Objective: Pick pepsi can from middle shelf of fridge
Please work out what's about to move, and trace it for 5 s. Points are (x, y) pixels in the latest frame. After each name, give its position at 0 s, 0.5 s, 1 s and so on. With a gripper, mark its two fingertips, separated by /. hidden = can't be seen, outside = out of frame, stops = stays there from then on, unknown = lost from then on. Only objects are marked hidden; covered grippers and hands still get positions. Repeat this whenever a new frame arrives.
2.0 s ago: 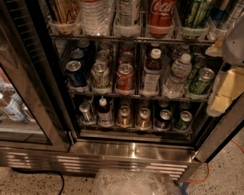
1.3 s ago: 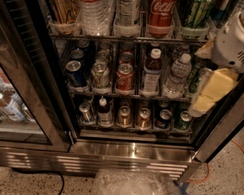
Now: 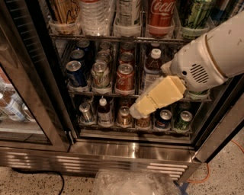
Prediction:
robot gripper with yellow fingers: (133, 113)/(162, 67) (102, 117)/(137, 74) (71, 121)/(112, 80) (39, 121)/(92, 83) (12, 121)/(74, 85) (8, 119)/(70, 84) (3, 117)/(66, 84) (0, 127)/(59, 99) (0, 137)/(65, 119) (8, 140)/(77, 130) (11, 139)/(82, 133)

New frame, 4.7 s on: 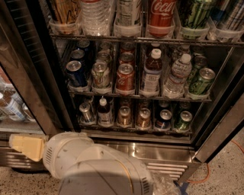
robot gripper with yellow fingers: (10, 141)/(81, 134) (11, 139)/(83, 133) (16, 130)/(83, 129) (20, 122)/(84, 125) (18, 118)/(80, 120) (16, 112)/(77, 113) (8, 106)/(70, 105) (3, 102)/(65, 103) (11, 104)/(70, 113) (27, 108)/(82, 125) (30, 106)/(83, 125)

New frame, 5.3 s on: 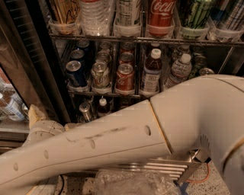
robot gripper with yellow fingers: (32, 105)/(84, 124) (39, 103)/(85, 120) (41, 102)/(85, 119) (41, 101)/(86, 120) (45, 102)/(92, 125) (41, 105)/(91, 127) (39, 106)/(90, 128) (39, 107)/(89, 127) (39, 107)/(88, 127) (45, 105)/(90, 123) (51, 103)/(92, 119)

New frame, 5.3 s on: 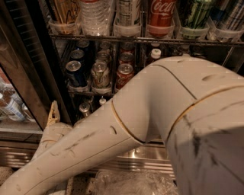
robot gripper with yellow fingers: (55, 101)/(93, 116) (59, 96)/(96, 108) (62, 91)/(98, 101) (62, 86)/(99, 95) (63, 83)/(98, 91) (63, 79)/(100, 86) (65, 75)/(104, 83) (65, 72)/(95, 77) (65, 71)/(91, 74) (65, 71)/(89, 73) (65, 70)/(88, 72)

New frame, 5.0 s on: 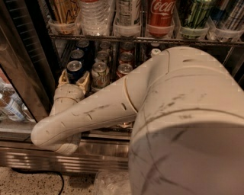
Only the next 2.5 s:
blue pepsi can: (76, 74) (77, 72) (79, 67) (74, 67) (68, 72) (63, 77)
robot gripper with yellow fingers: (65, 70)/(88, 72) (66, 68)/(89, 70) (67, 62)/(91, 64) (61, 62)/(87, 63) (53, 66)/(81, 68) (47, 70)/(77, 73)

